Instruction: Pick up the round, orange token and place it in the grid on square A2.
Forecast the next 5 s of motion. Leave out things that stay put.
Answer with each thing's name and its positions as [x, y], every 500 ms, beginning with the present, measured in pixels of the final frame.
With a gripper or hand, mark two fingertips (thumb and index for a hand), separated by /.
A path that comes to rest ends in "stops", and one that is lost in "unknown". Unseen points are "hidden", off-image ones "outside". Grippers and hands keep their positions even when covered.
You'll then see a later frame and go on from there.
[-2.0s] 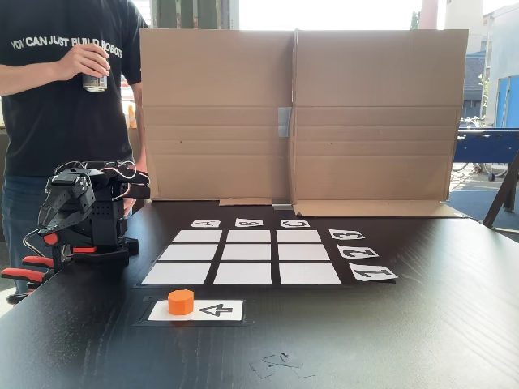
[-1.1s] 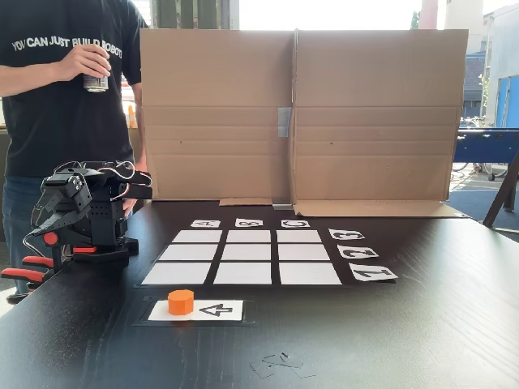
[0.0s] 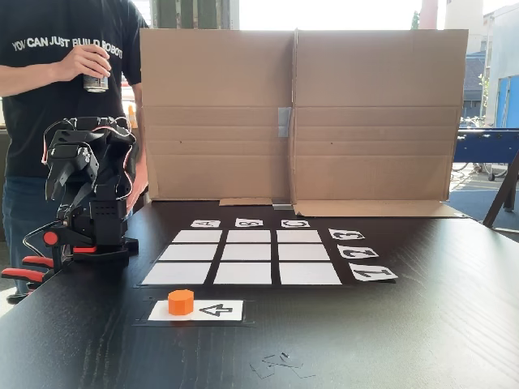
orange token: [181, 302] [181, 302] [181, 302] [181, 302] [181, 302] [181, 302] [181, 302] [181, 302] [180, 302] [176, 295] [169, 277]
gripper: [57, 219]/[50, 210] [87, 218]/[78, 206] [111, 216]/[107, 206] [112, 236]/[113, 233] [132, 249]/[146, 250] [152, 263]/[171, 268] [164, 277]/[187, 287] [172, 289]/[196, 302] [169, 299]/[191, 313] [170, 303]/[177, 308] [161, 292]/[168, 294]

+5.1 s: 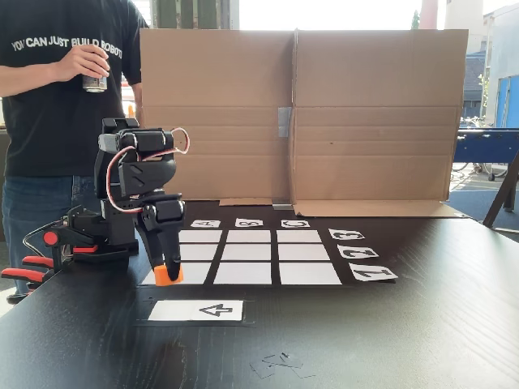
orange token: [168, 274] [181, 233] [186, 204] [191, 194] [198, 203] [190, 223] [185, 239] [184, 246] stops
metal drink can: [95, 70] [92, 70] [87, 70] [76, 70] [55, 70] [67, 64] [82, 67] [75, 55] [59, 29] [45, 0] hidden
human hand on the left: [102, 51]/[108, 58] [99, 50]/[104, 57] [94, 50]/[100, 56] [83, 52]/[89, 58] [62, 52]/[69, 58] [74, 45]/[80, 51] [90, 47]/[96, 54] [83, 35]/[89, 40] [67, 14]/[75, 17] outside outside
human hand on the right: [122, 206]/[124, 217] [119, 204]/[123, 216] [110, 203]/[117, 213] [96, 202]/[103, 208] [82, 198]/[88, 204] [93, 198]/[100, 204] [103, 204]/[110, 210] [101, 207]/[109, 214] [97, 211]/[106, 217] stops
gripper: [160, 280]/[167, 281] [172, 239]/[184, 237] [176, 209]/[189, 206] [185, 202]/[197, 198] [192, 210]/[202, 206] [182, 230]/[189, 227] [179, 247]/[187, 244] [176, 250]/[192, 244] [183, 246]/[203, 238] [219, 227]/[241, 214] [218, 192]/[242, 171]

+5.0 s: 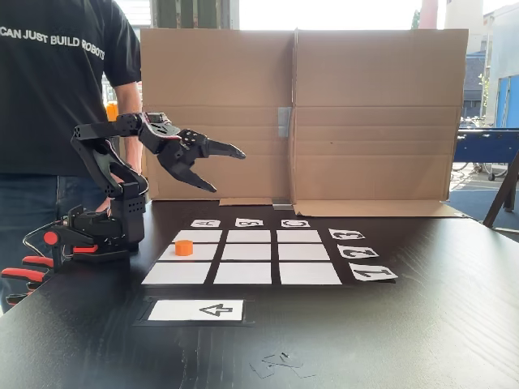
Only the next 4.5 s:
metal drink can: hidden hidden hidden hidden [37, 1] [63, 96] stops
gripper: [218, 192]/[242, 171] [137, 157]/[159, 124] [60, 173]/[61, 166] [64, 222]/[64, 221] [59, 230]/[59, 230] stops

